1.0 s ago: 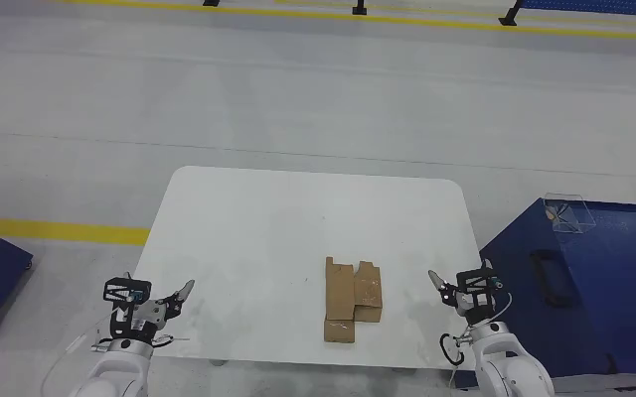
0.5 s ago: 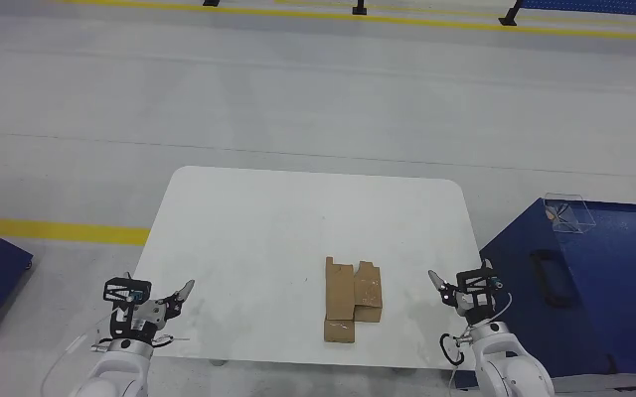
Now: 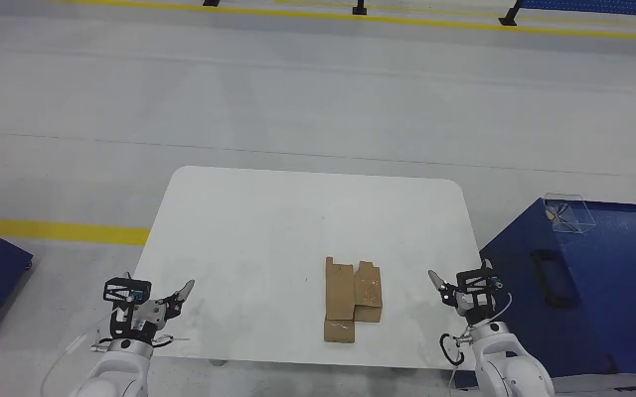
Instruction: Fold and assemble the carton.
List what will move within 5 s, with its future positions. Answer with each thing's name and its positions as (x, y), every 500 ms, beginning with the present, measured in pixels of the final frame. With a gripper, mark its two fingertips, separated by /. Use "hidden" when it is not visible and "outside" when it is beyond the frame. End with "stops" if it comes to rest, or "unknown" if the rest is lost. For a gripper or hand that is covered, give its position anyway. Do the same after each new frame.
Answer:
flattened brown cardboard carton: (351, 297) (351, 297) (351, 297) (351, 297) (351, 297) (351, 297) (349, 298) (345, 292) (350, 269) (352, 261) (392, 258)
robot's left gripper: (130, 274)/(195, 282) (130, 274)/(195, 282) (129, 274)/(195, 282) (234, 275)/(276, 288) (279, 286)/(308, 289) (317, 289)/(343, 282) (321, 295)/(347, 283) (317, 289)/(338, 274) (301, 280)/(312, 263) stops
robot's right gripper: (428, 272)/(487, 262) (420, 275)/(474, 264) (404, 255)/(407, 281) (399, 255)/(400, 281) (388, 261)/(396, 282) (374, 278)/(389, 294) (358, 282)/(372, 298) (353, 282)/(360, 291) (364, 248)/(364, 249) (371, 268)/(370, 267) (389, 259)/(389, 259)

